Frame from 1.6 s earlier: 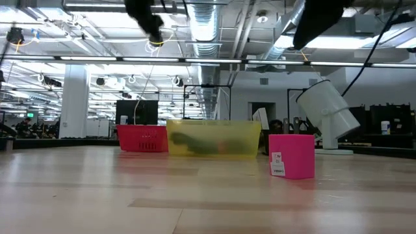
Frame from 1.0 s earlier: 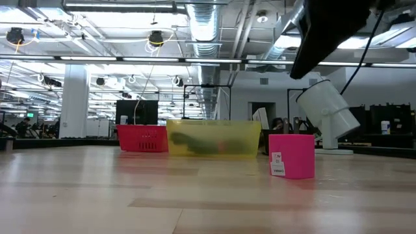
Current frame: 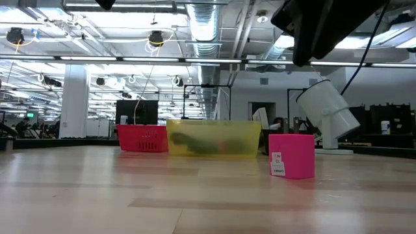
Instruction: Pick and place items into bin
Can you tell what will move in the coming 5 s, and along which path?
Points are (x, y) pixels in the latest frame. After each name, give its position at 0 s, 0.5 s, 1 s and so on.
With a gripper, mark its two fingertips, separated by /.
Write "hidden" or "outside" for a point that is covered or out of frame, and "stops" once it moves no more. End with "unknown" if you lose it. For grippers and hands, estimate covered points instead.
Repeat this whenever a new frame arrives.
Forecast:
robot's right gripper: (312, 58)/(297, 65) (321, 101)/(302, 103) (315, 95)/(295, 97) (312, 108)/(291, 108) (308, 109)/(288, 109) (310, 109)/(290, 109) (308, 109)/(288, 109) (308, 109)/(288, 110) (311, 116)/(291, 118) (321, 130)/(300, 130) (315, 130)/(295, 130)

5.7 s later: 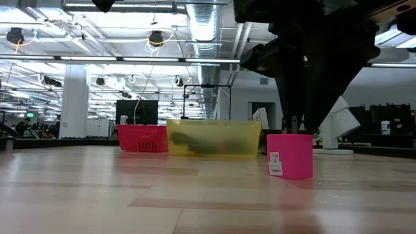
pink plug-in wall charger: (290, 155) (296, 155) (287, 146) (236, 85) (206, 48) (190, 29) (175, 9) hidden hidden hidden hidden
robot's left gripper: outside outside outside (132, 7)/(129, 1) (134, 11)/outside (136, 18)/outside outside (160, 10)/outside outside outside outside
robot's right gripper: (310, 128)/(293, 129) (301, 128)/(300, 128) (292, 123)/(291, 123) (232, 57)/(232, 57) (218, 40)/(218, 40) (189, 7)/(189, 7) outside outside outside outside outside

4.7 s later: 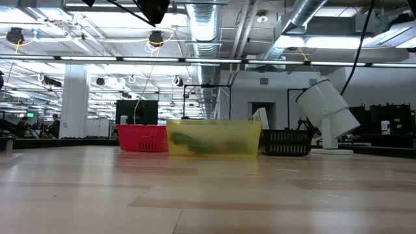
robot's left gripper: outside outside outside outside outside (171, 24)/(165, 14) (158, 66)/(158, 62) (157, 94)/(158, 92) (159, 113)/(160, 112) (158, 113)/(160, 112) (156, 113)/(156, 111)
robot's right gripper: outside outside outside outside outside outside (205, 5)/(205, 5) (231, 27)/(230, 27) (234, 26)/(234, 26) (234, 26)/(234, 26) (223, 19)/(223, 20)

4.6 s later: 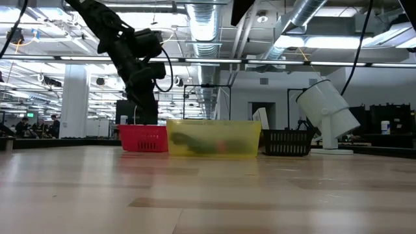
robot's left gripper: (156, 115)/(158, 113) (167, 101)/(167, 97) (149, 60)/(148, 55) (126, 43)/(123, 36) (120, 48)/(116, 41) (120, 52)/(116, 45) (120, 63)/(116, 56) (118, 75)/(114, 68) (118, 79)/(114, 72) stops
robot's right gripper: (233, 26)/(233, 26) outside outside outside (295, 28)/(294, 29) (300, 74)/(300, 75) (303, 83)/(303, 84) stops

